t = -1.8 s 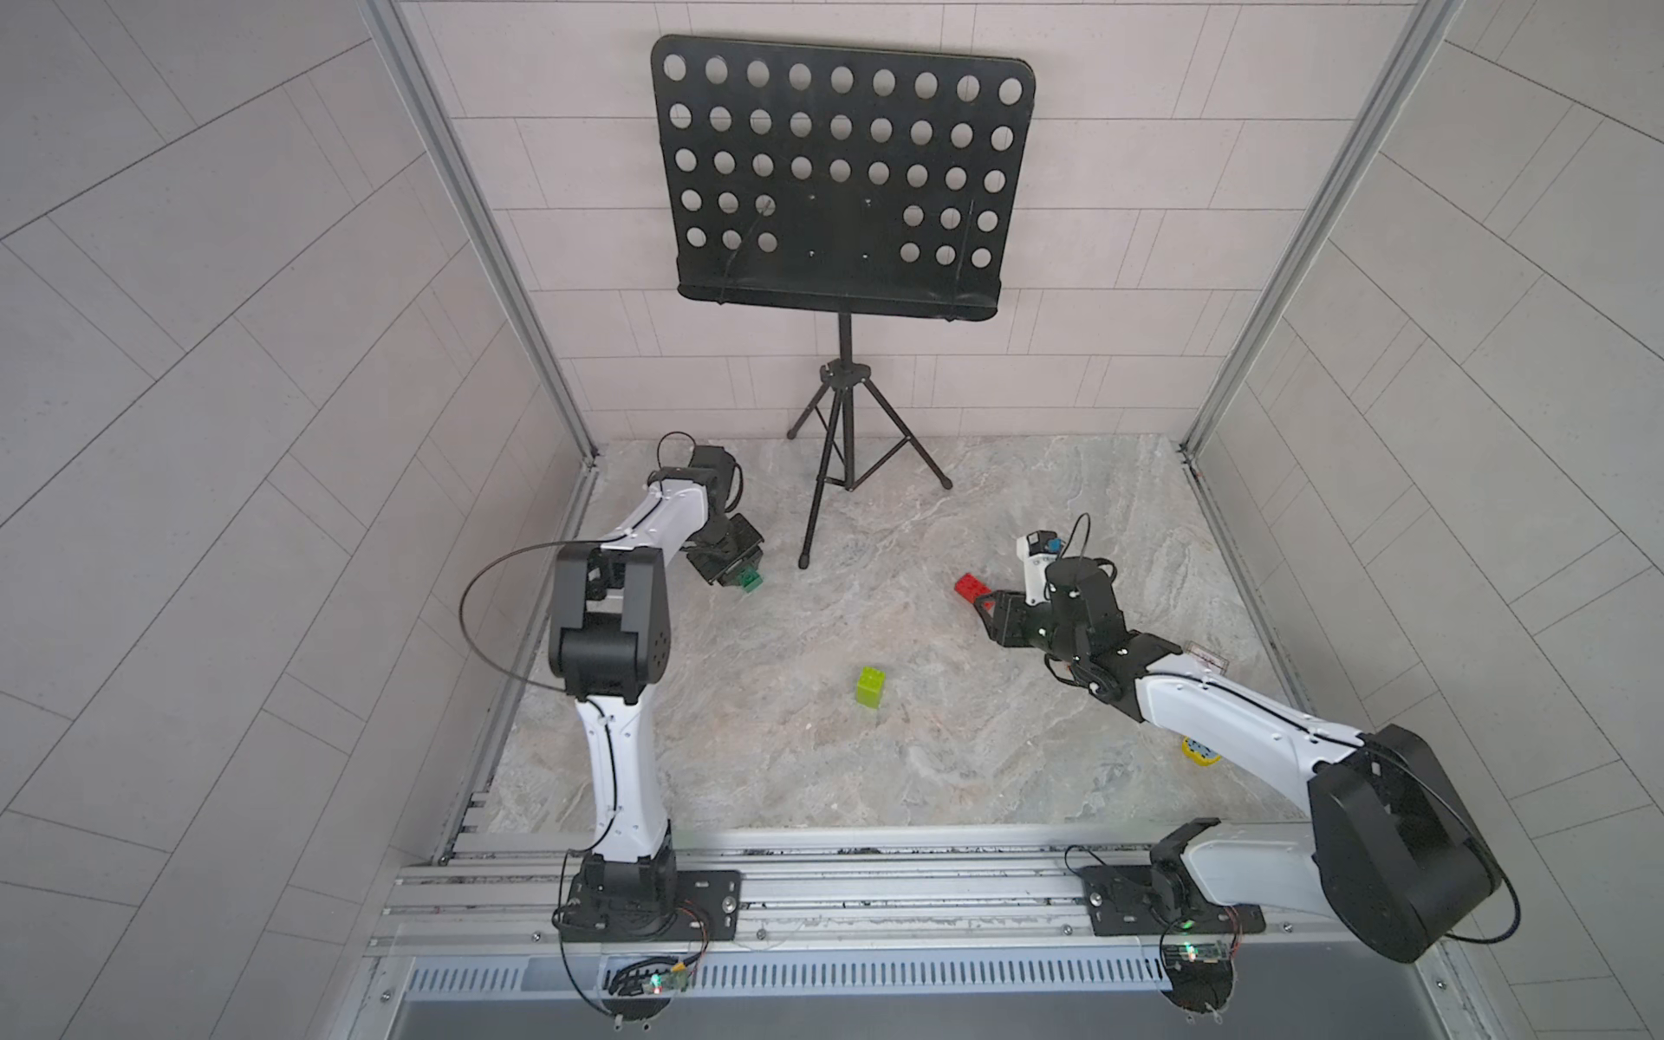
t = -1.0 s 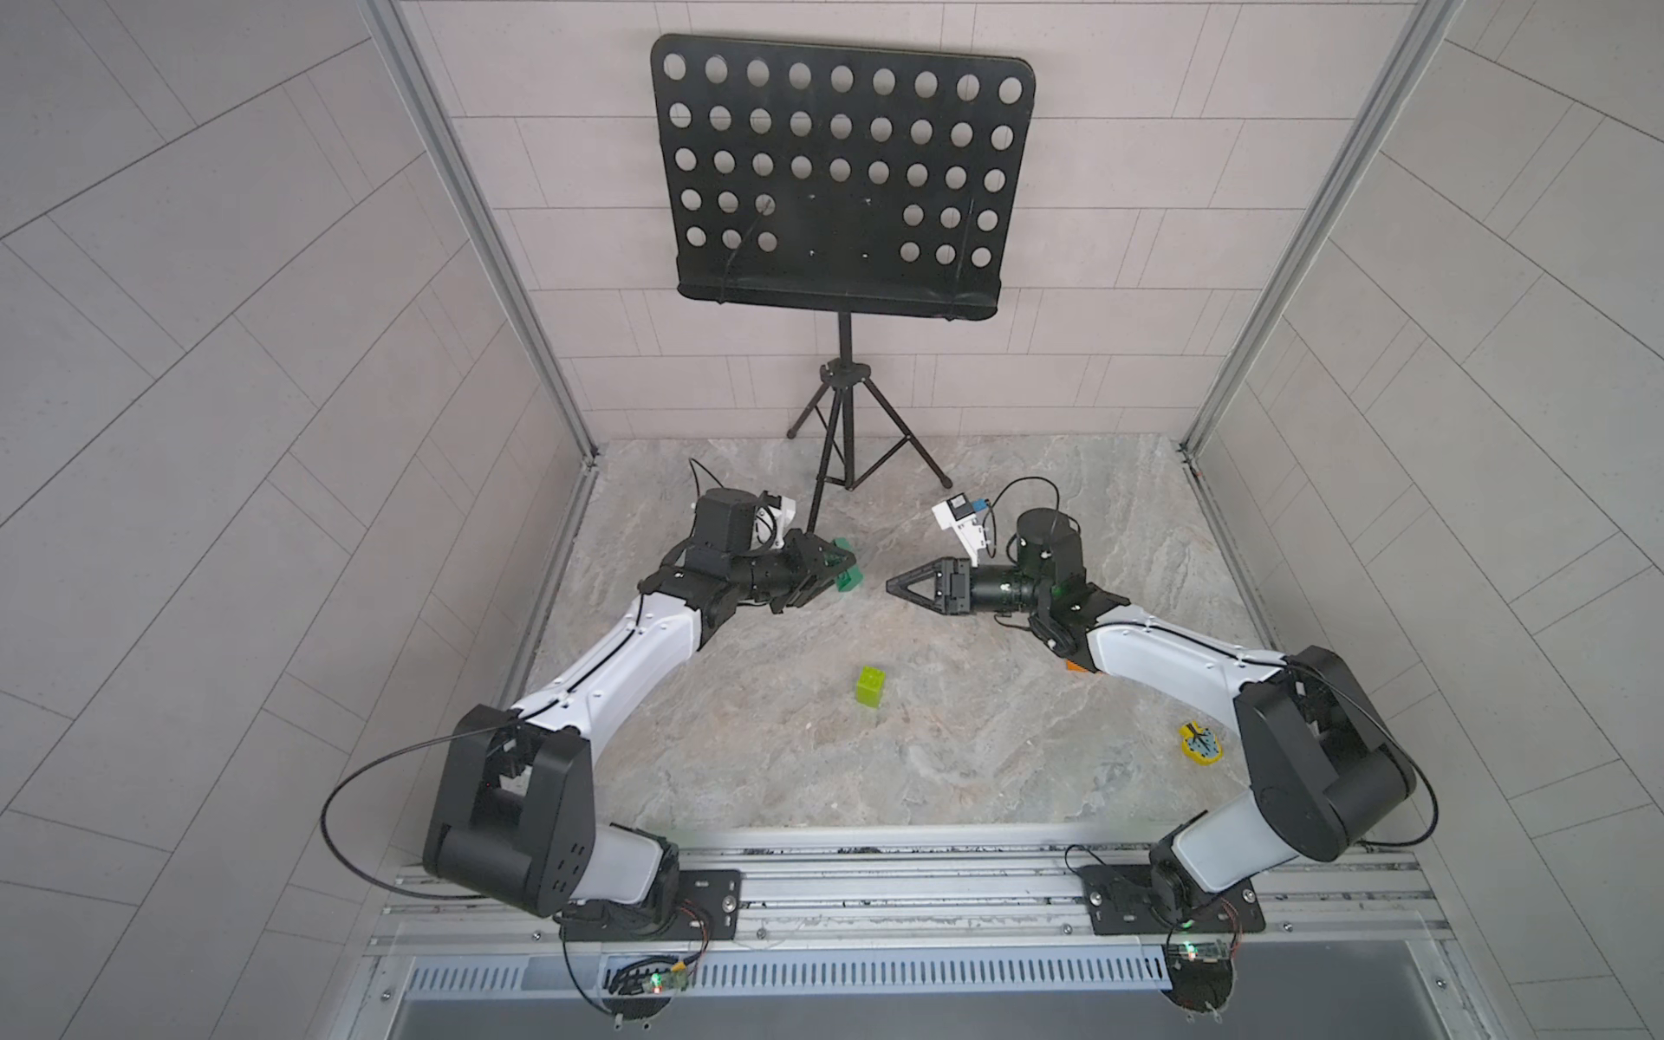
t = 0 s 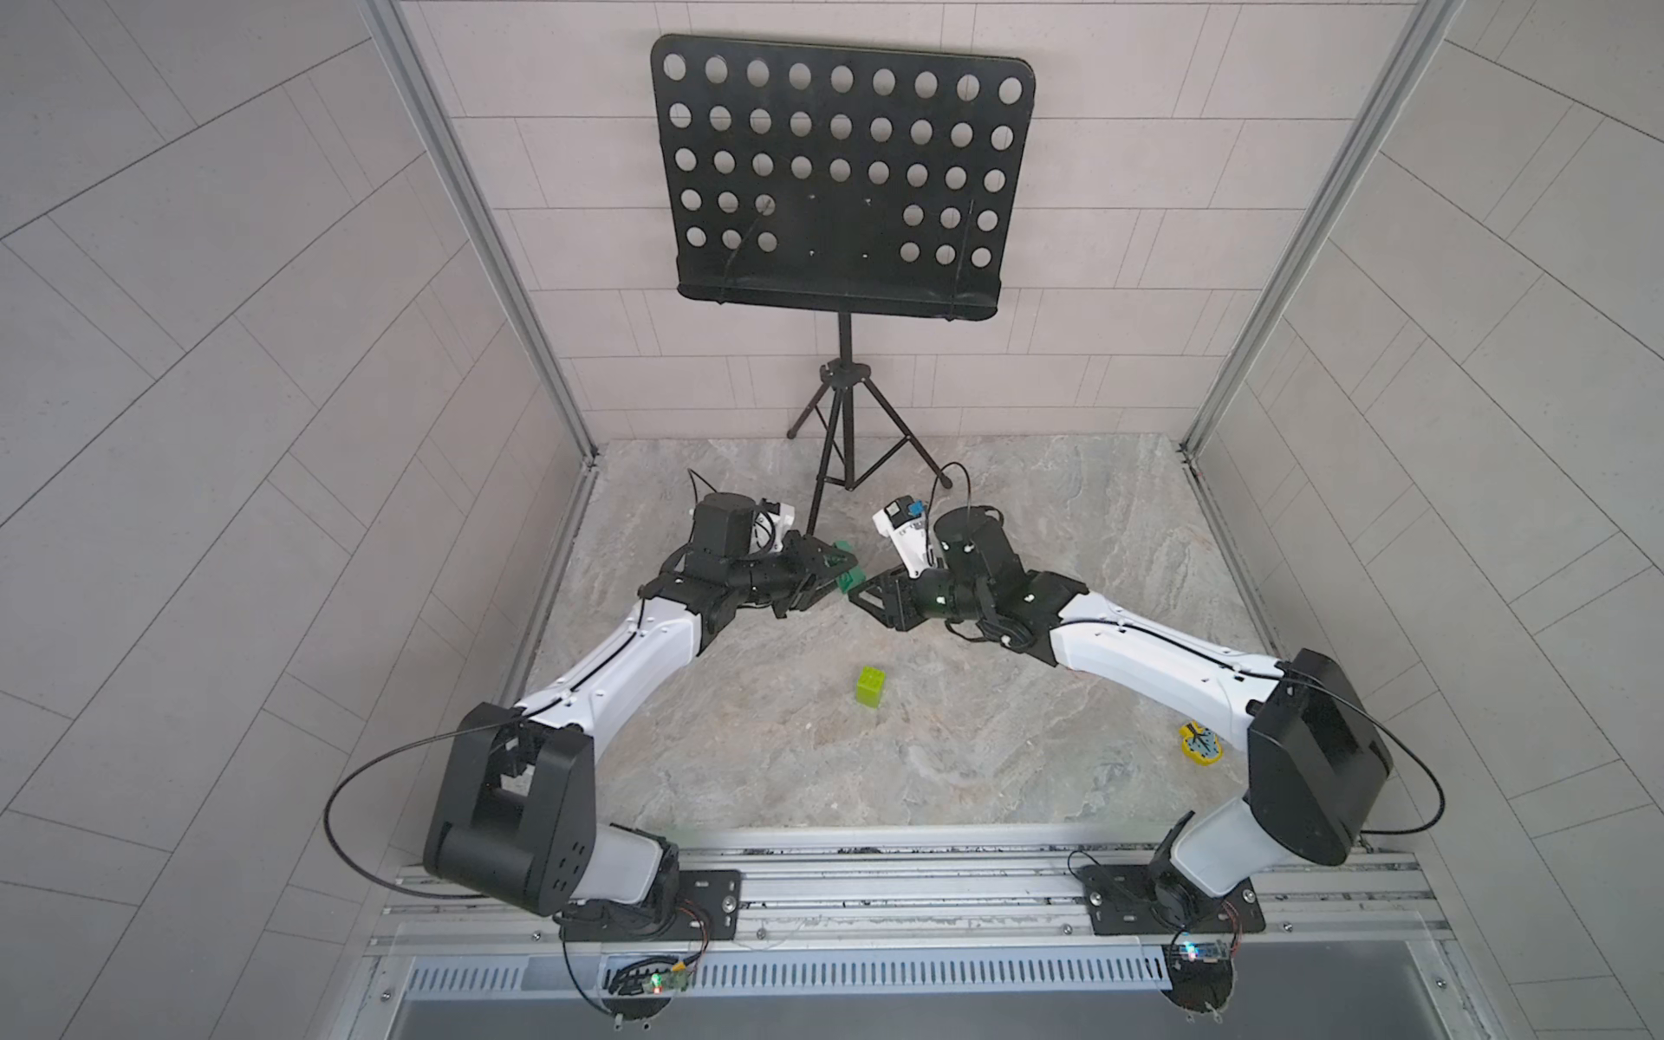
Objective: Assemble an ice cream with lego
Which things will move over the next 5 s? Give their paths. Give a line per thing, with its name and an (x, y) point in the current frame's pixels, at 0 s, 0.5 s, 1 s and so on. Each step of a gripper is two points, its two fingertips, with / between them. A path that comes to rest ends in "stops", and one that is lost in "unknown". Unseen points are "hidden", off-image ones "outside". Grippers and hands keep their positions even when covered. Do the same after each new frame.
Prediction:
dark green lego brick: (848, 569) (848, 567) (848, 565) (861, 569) hidden hidden hidden hidden (915, 627) stops
left gripper: (840, 575)/(853, 556) (839, 572)/(852, 554) (837, 570)/(850, 552) (837, 590)/(863, 543) (759, 616)/(790, 559) (746, 627)/(780, 572) (744, 627)/(775, 569) (744, 627)/(777, 571) (804, 599)/(813, 550) (902, 616)/(949, 621) (874, 621)/(949, 624)
right gripper: (848, 590)/(868, 611) (844, 582)/(865, 600) (841, 574)/(861, 590) (853, 572)/(868, 582) (939, 627)/(957, 653) (902, 660)/(923, 676) (889, 663)/(913, 679) (885, 646)/(913, 673) (932, 621)/(958, 644) (1004, 601)/(1019, 629) (1030, 601)/(1040, 629)

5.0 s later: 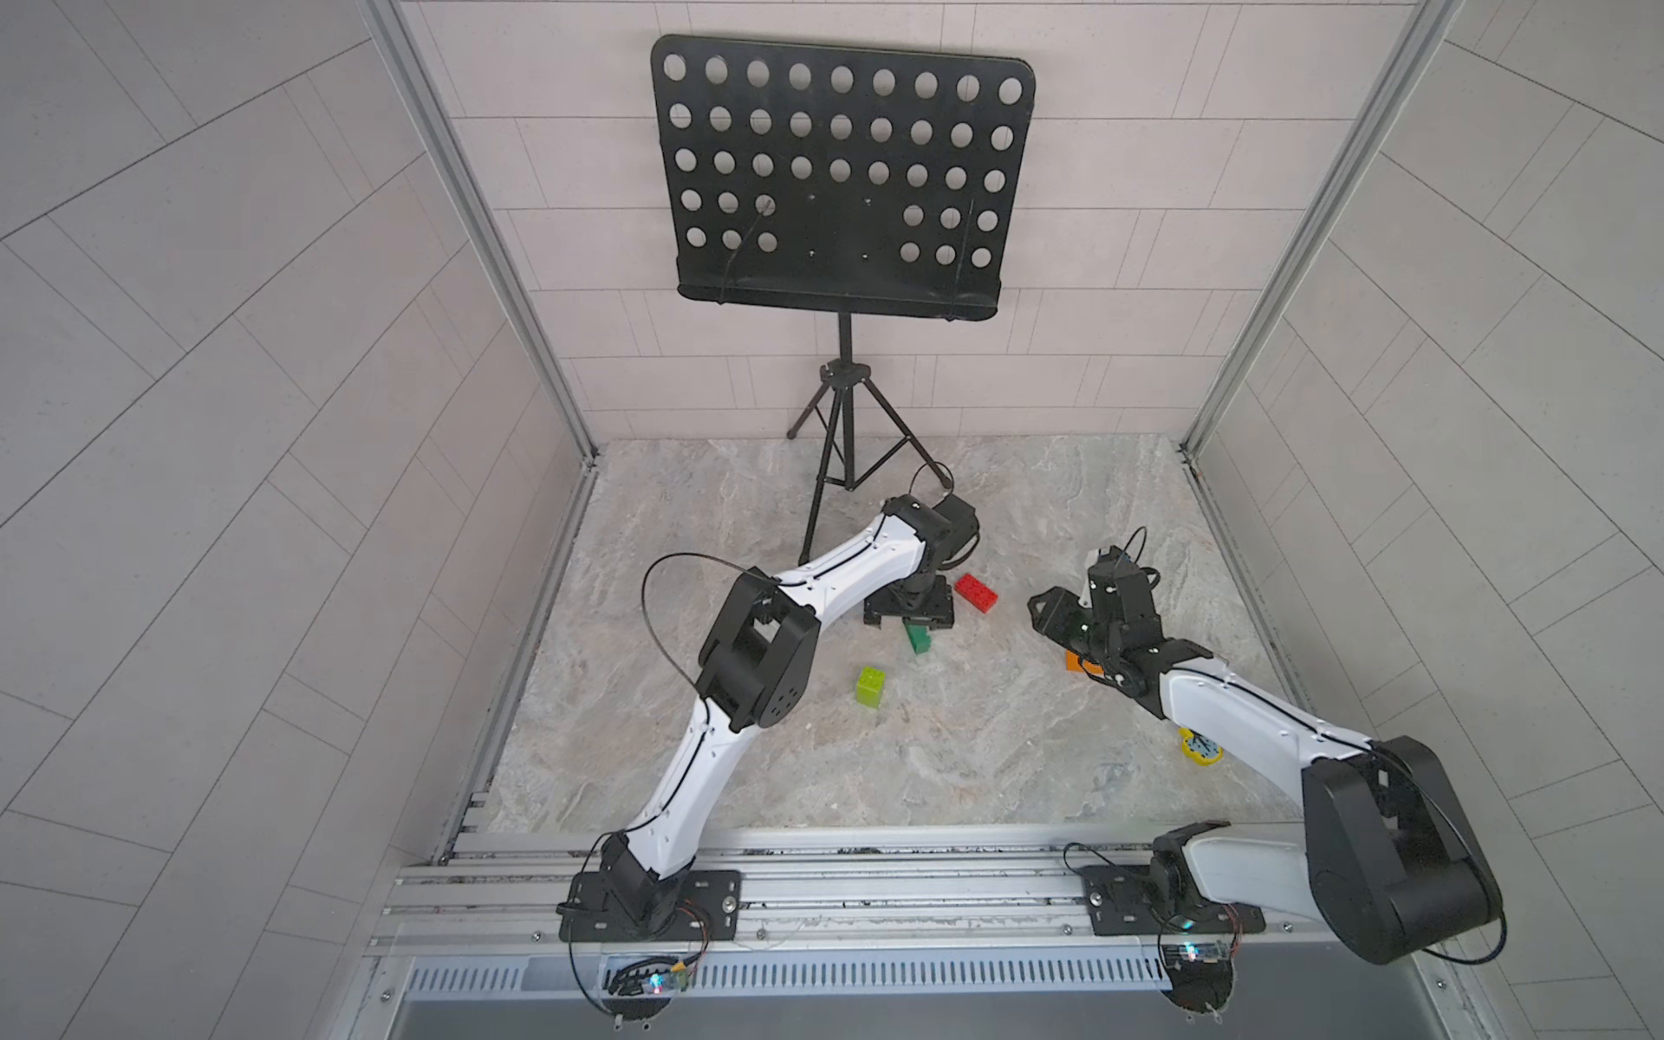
dark green lego brick: (915, 627) (915, 627) (908, 618) (888, 589) (916, 607) (920, 611) (932, 617) hidden hidden hidden (897, 615)
left gripper: (874, 621)/(949, 624) (884, 621)/(936, 619) (893, 612)/(919, 607) (875, 589)/(898, 573) (903, 606)/(924, 588) (907, 608)/(931, 590) (844, 573)/(871, 555) (782, 554)/(810, 531) (788, 568)/(831, 547) (811, 589)/(877, 576) (833, 602)/(910, 594)
right gripper: (1030, 601)/(1040, 629) (1027, 601)/(1037, 629) (997, 603)/(1012, 630) (915, 596)/(938, 617) (905, 610)/(926, 630) (907, 619)/(928, 634) (922, 608)/(932, 634) (902, 615)/(912, 644) (918, 608)/(931, 640) (967, 598)/(978, 632) (998, 592)/(1008, 626)

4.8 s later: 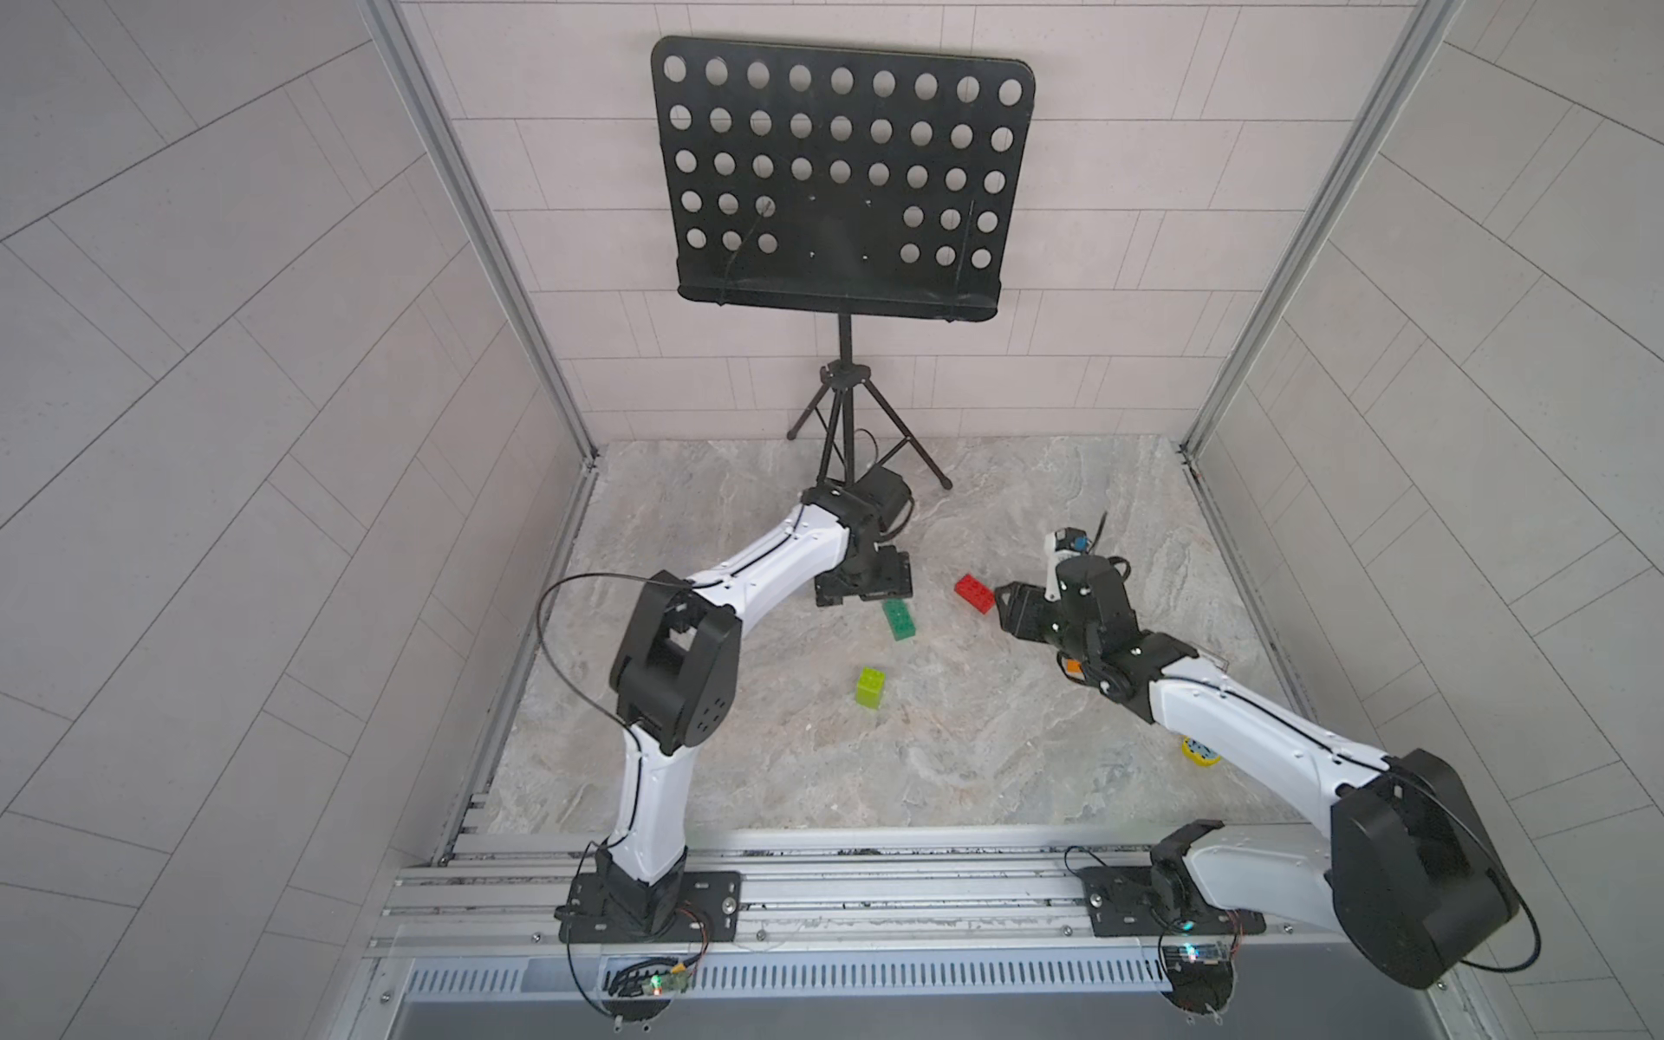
left gripper: (824, 601)/(905, 593) (845, 604)/(918, 596) (867, 608)/(931, 600) (879, 604)/(917, 601) (869, 618)/(898, 621) stops

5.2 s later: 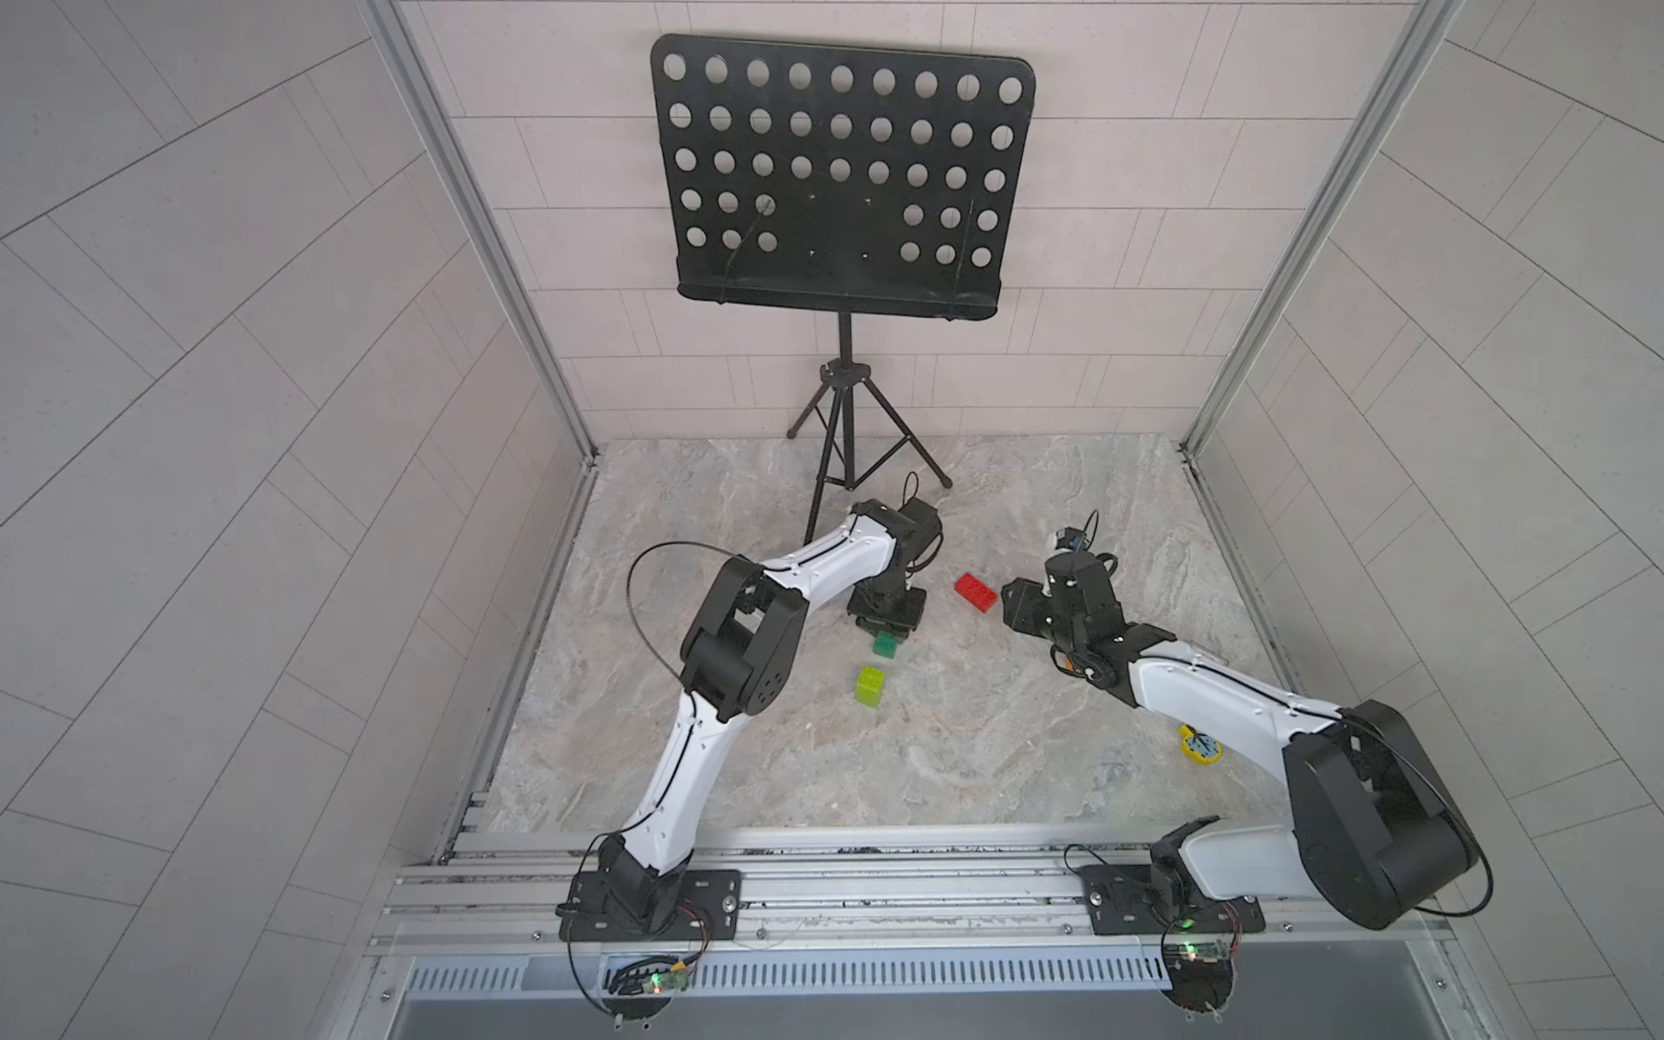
dark green lego brick: (887, 640) (876, 647) (858, 676) (864, 680) stops
left gripper: (874, 627)/(902, 634) (863, 637)/(892, 645) (845, 666)/(874, 673) (851, 670)/(880, 677) (857, 674)/(886, 681) stops
right gripper: (1004, 588)/(1009, 624) (993, 588)/(998, 621) (962, 590)/(975, 621) (954, 594)/(969, 622) (946, 598)/(963, 623) (926, 607)/(945, 629) (902, 624)/(915, 647) (896, 637)/(906, 660) stops

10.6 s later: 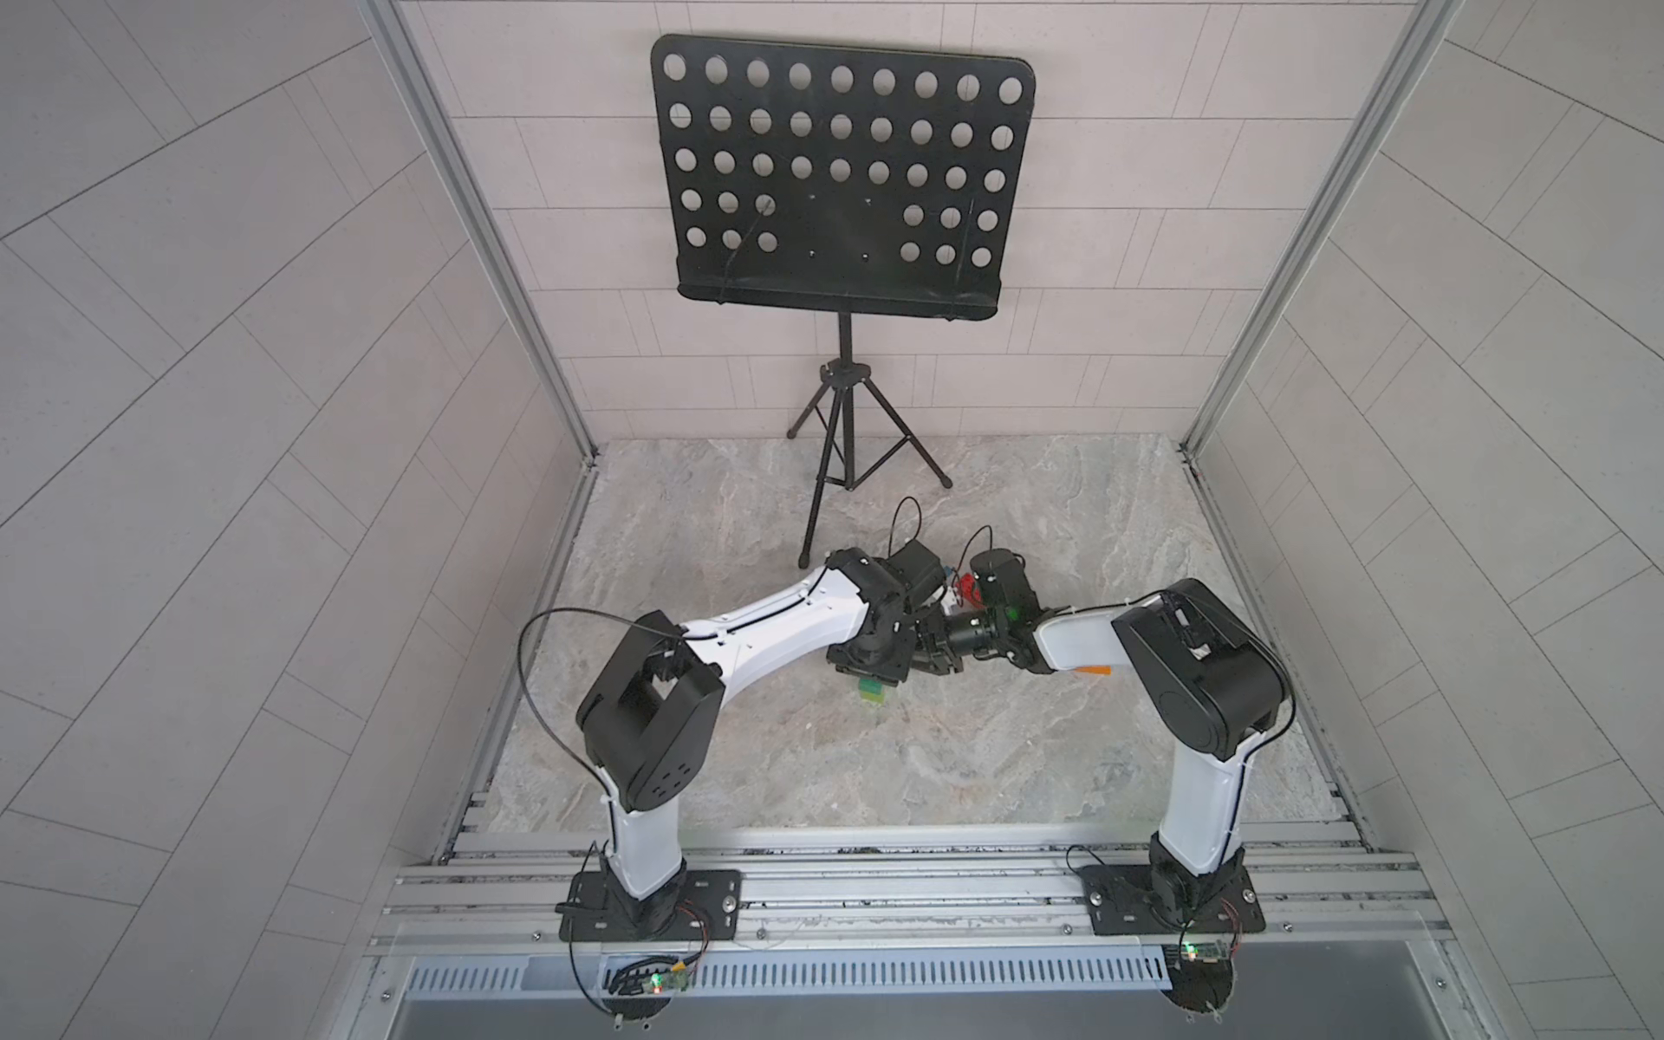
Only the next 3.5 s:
left gripper: (848, 671)/(892, 681) (848, 671)/(889, 679) (848, 673)/(889, 681) (837, 681)/(889, 693) (826, 689)/(889, 705) (816, 682)/(896, 703) (794, 668)/(879, 686) (780, 672)/(857, 691)
right gripper: (892, 640)/(902, 663) (910, 627)/(918, 650) (918, 624)/(933, 645) (921, 626)/(937, 646) (924, 628)/(941, 647) (924, 629)/(944, 647) (920, 631)/(941, 647) (902, 636)/(923, 651)

